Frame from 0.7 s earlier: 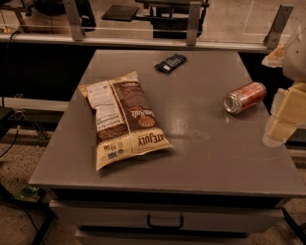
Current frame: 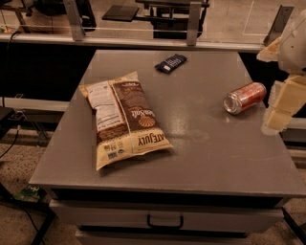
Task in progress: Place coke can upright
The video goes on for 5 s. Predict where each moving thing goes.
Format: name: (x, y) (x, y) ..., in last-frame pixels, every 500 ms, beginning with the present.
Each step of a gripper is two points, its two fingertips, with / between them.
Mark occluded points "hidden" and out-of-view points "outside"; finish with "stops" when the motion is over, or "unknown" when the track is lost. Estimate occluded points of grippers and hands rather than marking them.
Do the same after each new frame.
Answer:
red coke can: (245, 98) (245, 98) (245, 98) (245, 98) (245, 98) (245, 98) (243, 97) (241, 95) (239, 87) (234, 76) (225, 67)
robot gripper: (257, 57)/(268, 132) (250, 57)/(268, 122) (243, 56)/(268, 113) (237, 56)/(268, 106) (234, 59)/(270, 105) (231, 63)/(272, 106) (234, 74)/(265, 103) (239, 81)/(259, 98) (236, 71)/(256, 89) (229, 58)/(249, 79) (219, 48)/(240, 70)

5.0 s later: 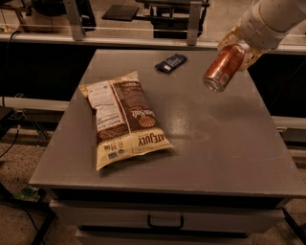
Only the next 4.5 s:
red coke can: (225, 67) (227, 67) (228, 63) (228, 59) (224, 59) (220, 62) (217, 64) (216, 65) (217, 67) (218, 69)
robot gripper: (219, 48)/(240, 70) (220, 48)/(242, 68) (220, 45)/(241, 63) (219, 40)/(239, 56) (215, 42)/(234, 53) (210, 46)/(228, 52) (208, 49)/(225, 51) (207, 52)/(223, 51) (208, 55)/(224, 52) (208, 57)/(226, 54)

